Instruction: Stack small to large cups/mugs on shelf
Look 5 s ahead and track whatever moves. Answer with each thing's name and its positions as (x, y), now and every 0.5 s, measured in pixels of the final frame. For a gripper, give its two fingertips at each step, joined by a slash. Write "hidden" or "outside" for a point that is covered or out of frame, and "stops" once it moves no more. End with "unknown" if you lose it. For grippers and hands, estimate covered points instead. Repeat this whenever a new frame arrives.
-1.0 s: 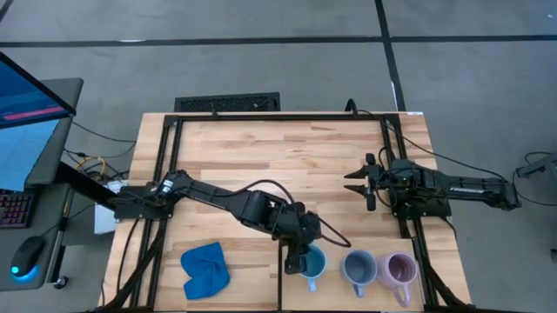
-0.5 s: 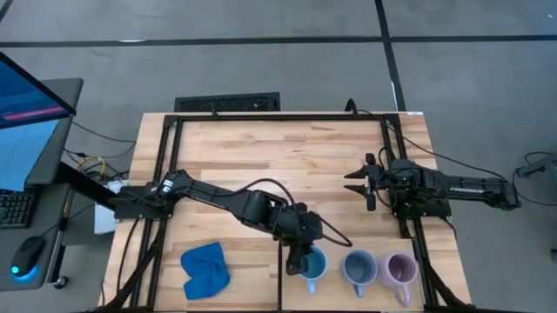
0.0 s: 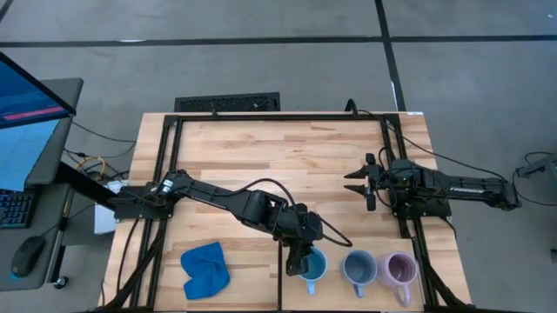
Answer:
robot's left gripper: (313, 247)/(313, 252) (312, 246)/(312, 252) (312, 241)/(313, 251) (310, 239)/(309, 255) (288, 182)/(290, 201) (270, 176)/(270, 194) (244, 159)/(245, 174) (228, 147)/(231, 161) (217, 148)/(222, 160) (216, 150)/(221, 162) (211, 150)/(215, 163)
robot's right gripper: (344, 186)/(344, 176) (344, 186)/(344, 176) (344, 186)/(344, 176) (344, 186)/(344, 176) (344, 186)/(344, 177) (344, 190)/(343, 179) (348, 178)/(349, 167) (349, 166)/(352, 155) stops

